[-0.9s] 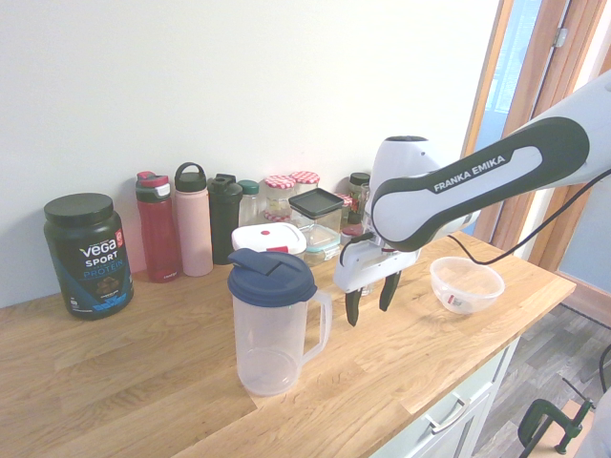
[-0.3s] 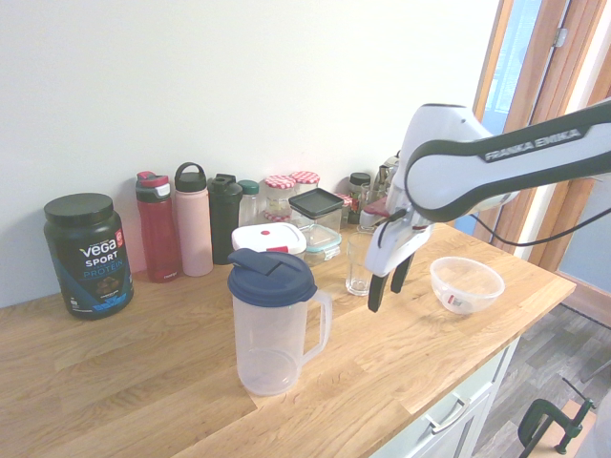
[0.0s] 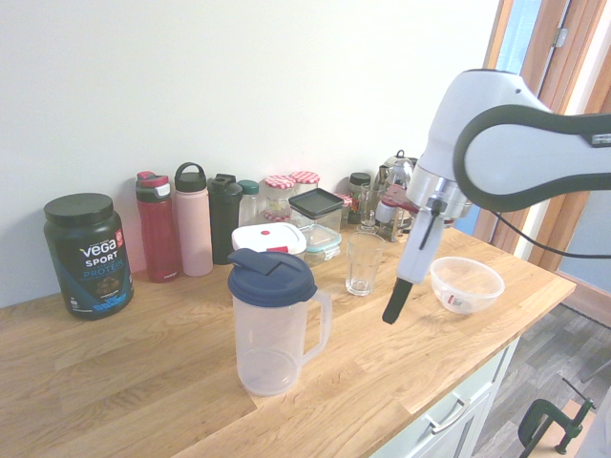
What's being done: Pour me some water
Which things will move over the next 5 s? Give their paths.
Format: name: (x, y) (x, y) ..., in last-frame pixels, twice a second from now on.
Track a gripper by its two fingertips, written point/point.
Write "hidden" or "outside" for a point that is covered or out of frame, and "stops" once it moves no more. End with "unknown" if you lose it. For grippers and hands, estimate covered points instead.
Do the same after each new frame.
clear pitcher with blue lid: (275, 321) (275, 321) (275, 321) (275, 321) (273, 321) (274, 322) (322, 279) (415, 229) (434, 208) (434, 193) (424, 213)
white gripper with black fingers: (388, 322)/(394, 291) (354, 329)/(358, 292) (327, 331)/(335, 297) (302, 333)/(313, 302) (303, 329)/(311, 309) (310, 326)/(313, 317) (364, 283)/(361, 277) (453, 220)/(447, 215) (467, 194)/(461, 190) (462, 178)/(456, 175) (450, 195)/(444, 191)

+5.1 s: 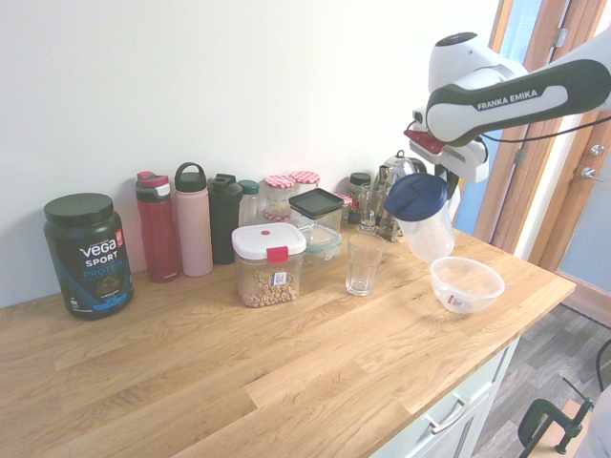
clear pitcher with blue lid: (422, 217) (414, 224) (409, 219) (405, 209) (404, 189) (375, 206) (326, 251) (289, 283) (284, 296) (285, 302) (288, 300)
white gripper with black fingers: (448, 198)/(442, 195) (440, 207)/(434, 202) (432, 201)/(427, 197) (431, 193)/(425, 188) (437, 176)/(431, 171) (411, 200)/(407, 195) (362, 256)/(361, 250) (323, 294)/(325, 288) (317, 306)/(319, 300) (316, 314)/(320, 303) (316, 323)/(325, 298)

